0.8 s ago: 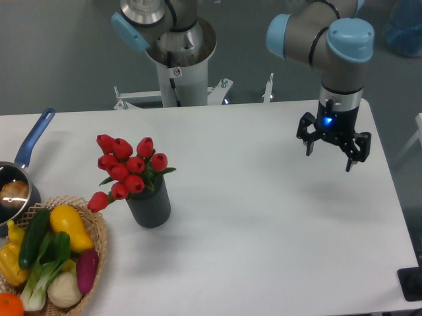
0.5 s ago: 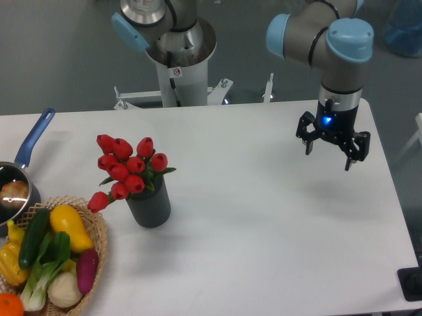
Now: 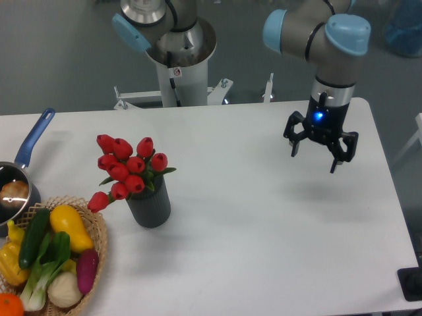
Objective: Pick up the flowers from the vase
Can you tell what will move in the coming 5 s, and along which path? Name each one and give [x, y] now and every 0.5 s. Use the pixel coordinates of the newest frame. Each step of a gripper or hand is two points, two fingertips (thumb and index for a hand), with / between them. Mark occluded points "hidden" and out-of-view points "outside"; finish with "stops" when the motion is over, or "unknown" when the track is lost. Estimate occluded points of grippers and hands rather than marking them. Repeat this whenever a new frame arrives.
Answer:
red tulip bouquet: [132, 174] [132, 174] [145, 193] [147, 197] [146, 197] [146, 197] [146, 198] [145, 202] [151, 202] [165, 194] [186, 180]
dark gray ribbed vase: [148, 197] [148, 197] [159, 213] [162, 218] [162, 219] [162, 219] [162, 219] [162, 219] [162, 218] [164, 217] [167, 214]
human hand: outside [167, 256]/[130, 228] [178, 240]/[139, 224] outside outside outside outside outside outside outside outside
gripper: [330, 171]/[295, 157] [302, 171]/[267, 155] [264, 179]/[232, 159] [239, 183]/[209, 161] [213, 197]/[182, 172] [189, 213]/[160, 183] [175, 214]/[148, 183] [152, 203]/[151, 201] [159, 204]/[159, 203] [171, 192]/[170, 191] [185, 179]/[184, 178]

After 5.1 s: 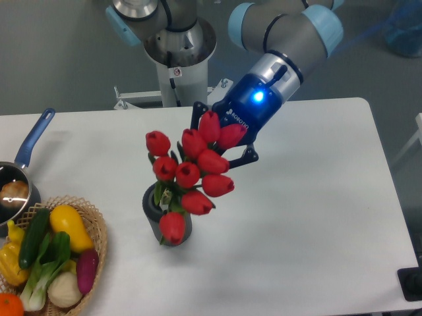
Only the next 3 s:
red tulip bouquet: [191, 177] [206, 163] [226, 164] [261, 168] [312, 176] [339, 184] [342, 196]
gripper: [189, 173]/[187, 172] [200, 159]/[199, 158] [227, 165]/[223, 162] [263, 174]/[258, 171] [325, 177]/[318, 175] [355, 182]/[348, 179] [356, 185]/[349, 182]

